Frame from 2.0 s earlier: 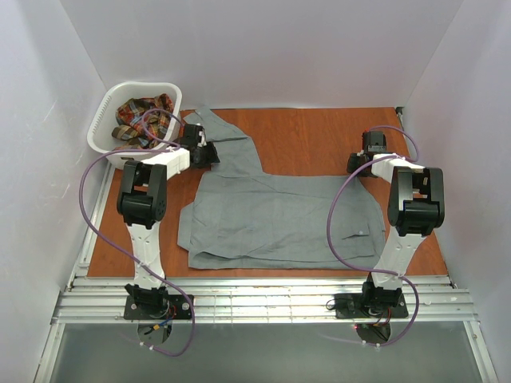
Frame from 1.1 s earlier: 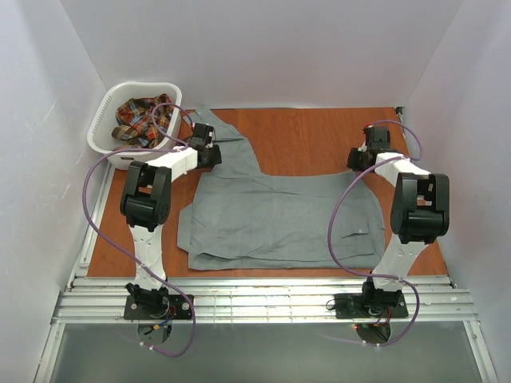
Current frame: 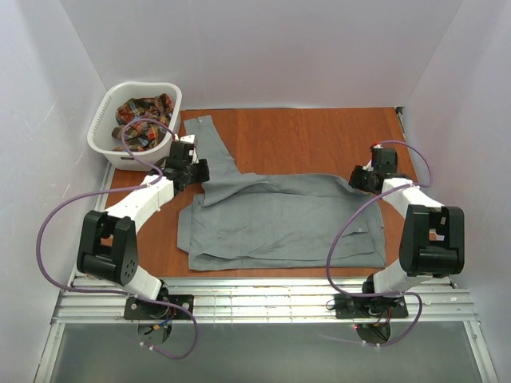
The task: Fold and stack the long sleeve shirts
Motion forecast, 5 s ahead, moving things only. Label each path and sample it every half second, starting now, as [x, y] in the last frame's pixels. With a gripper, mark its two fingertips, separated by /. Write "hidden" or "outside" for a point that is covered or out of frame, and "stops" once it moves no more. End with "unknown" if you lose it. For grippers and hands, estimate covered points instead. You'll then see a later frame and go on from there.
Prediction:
grey long sleeve shirt: [273, 213] [271, 220] [271, 222] [271, 223] [269, 218] [274, 215] [277, 214] [280, 216] [284, 217] stops
left gripper: [209, 178]/[206, 182] [205, 192]/[201, 197] [208, 199]/[204, 203] [212, 205]/[208, 208] [212, 213]/[192, 227] [212, 181]/[193, 191] [210, 160]/[198, 166] [225, 164]/[219, 168] [255, 221]/[250, 224] [252, 227]/[240, 232] [225, 180]/[203, 188]
right gripper: [350, 184]/[353, 188] [354, 199]/[357, 203] [354, 205]/[357, 209] [353, 208]/[356, 212] [343, 213]/[354, 223] [346, 198]/[354, 204] [342, 186]/[348, 191] [335, 185]/[344, 192] [330, 193]/[341, 202] [321, 203]/[334, 213] [312, 211]/[327, 221]

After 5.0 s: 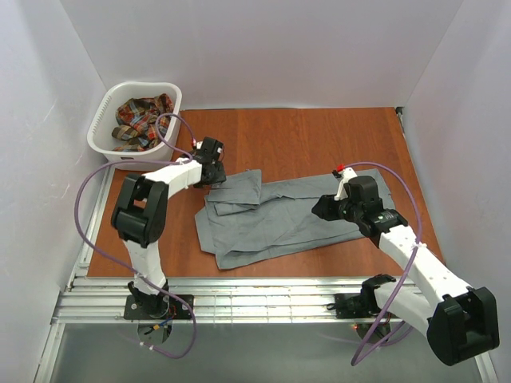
left gripper: [225, 180]/[203, 188] [226, 175]/[214, 181] [242, 181]/[236, 185] [277, 211]/[272, 213] [271, 220]/[259, 224] [232, 197]/[211, 206] [221, 195]/[202, 208] [218, 195]/[200, 208] [214, 189]/[198, 203] [212, 188]/[196, 202] [213, 193]/[198, 205]
right gripper: [312, 211]/[327, 221] [311, 212]/[326, 222] [315, 210]/[329, 222] [324, 205]/[336, 221] [321, 210]/[334, 226] [308, 231]/[322, 240] [304, 244]/[316, 249] [303, 240]/[313, 244] [312, 244]/[317, 248] [325, 264]/[329, 267] [327, 274]/[331, 277]

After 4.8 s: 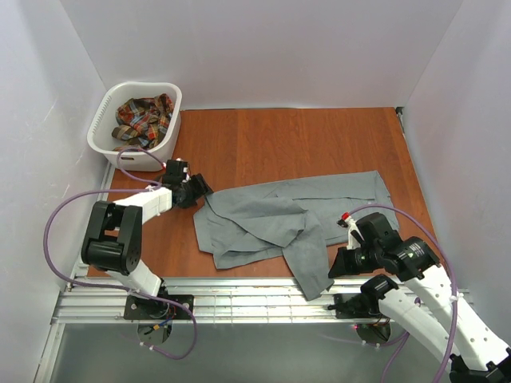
grey long sleeve shirt: [291, 223] [291, 223] [292, 225] [286, 221] [278, 217] [272, 215] stops
left gripper: [212, 191]/[196, 205] [213, 195]/[199, 205] [220, 177]/[203, 188] [219, 172]/[202, 183] [216, 171]/[200, 182] [212, 166]/[194, 176] [198, 190]/[192, 197] [196, 198]/[188, 204] stops
right gripper: [328, 275]/[332, 278] [326, 273]/[330, 276] [328, 279]/[332, 282] [322, 265]/[329, 268] [315, 246]/[323, 250] [284, 257]/[299, 261] [275, 277]/[293, 290] [270, 267]/[284, 280] [267, 259]/[281, 273] [271, 257]/[286, 272] [272, 265]/[288, 279]

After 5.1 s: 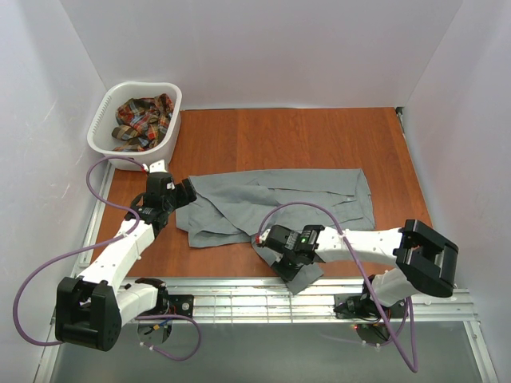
grey long sleeve shirt: [272, 215] [272, 214] [271, 214] [271, 213] [271, 211] [269, 210] [263, 209] [262, 203] stops
left gripper: [196, 198]/[188, 204] [196, 198]/[188, 204] [197, 198]/[189, 204] [201, 197]/[193, 203] [205, 191]/[197, 198] [205, 185]/[198, 193] [202, 186]/[194, 193] [205, 170]/[188, 178] [208, 181]/[192, 188] [208, 178]/[191, 186] [217, 178]/[197, 187]
right gripper: [272, 267]/[288, 281] [277, 272]/[287, 281] [284, 280]/[290, 283] [287, 279]/[293, 282] [282, 269]/[288, 273] [287, 265]/[293, 268] [276, 263]/[282, 265] [263, 207]/[267, 211] [299, 183]/[303, 185] [295, 193]/[305, 198] [279, 200]/[291, 209]

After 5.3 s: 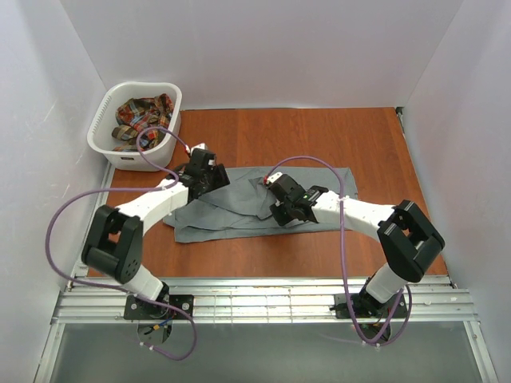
left gripper: [229, 183]/[209, 192] [228, 188]/[208, 197] [226, 191]/[206, 200] [220, 188]/[200, 197] [214, 184]/[194, 194] [209, 189]/[188, 200] [207, 192]/[184, 203] [205, 194]/[183, 204] [206, 193]/[184, 204] [207, 188]/[186, 200] [211, 187]/[193, 199]
right gripper: [271, 209]/[281, 226] [289, 195]/[297, 204] [305, 184]/[311, 186] [312, 180]/[321, 183] [319, 176]/[331, 180] [316, 181]/[327, 186] [318, 181]/[327, 186] [323, 179]/[329, 182] [330, 193]/[334, 196] [331, 195]/[341, 199] [323, 193]/[335, 200]

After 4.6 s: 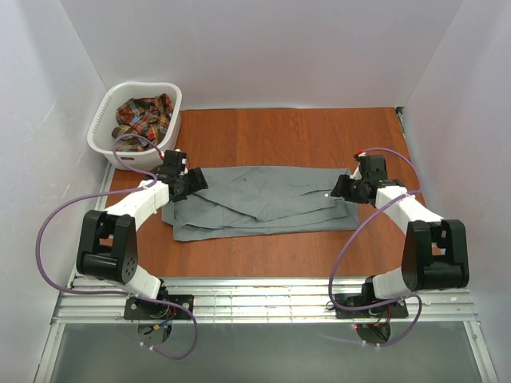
grey long sleeve shirt: [259, 201] [259, 201] [258, 198] [261, 203] [275, 214] [274, 213] [267, 206] [264, 204] [263, 203] [261, 199] [260, 195]
left gripper: [208, 187]/[187, 199] [212, 187]/[195, 199] [218, 176]/[203, 188] [237, 149]/[219, 158] [242, 160]/[222, 167] [230, 171]/[211, 180] [234, 156]/[216, 164] [238, 151]/[218, 157] [235, 159]/[216, 166] [239, 156]/[221, 163] [248, 150]/[228, 158]
right gripper: [331, 195]/[343, 199] [321, 193]/[333, 200] [313, 203]/[326, 209] [297, 255]/[312, 257] [289, 226]/[301, 233] [299, 214]/[306, 231] [283, 238]/[289, 258] [264, 216]/[273, 223] [279, 202]/[288, 204] [288, 212]/[298, 213] [285, 216]/[297, 217]

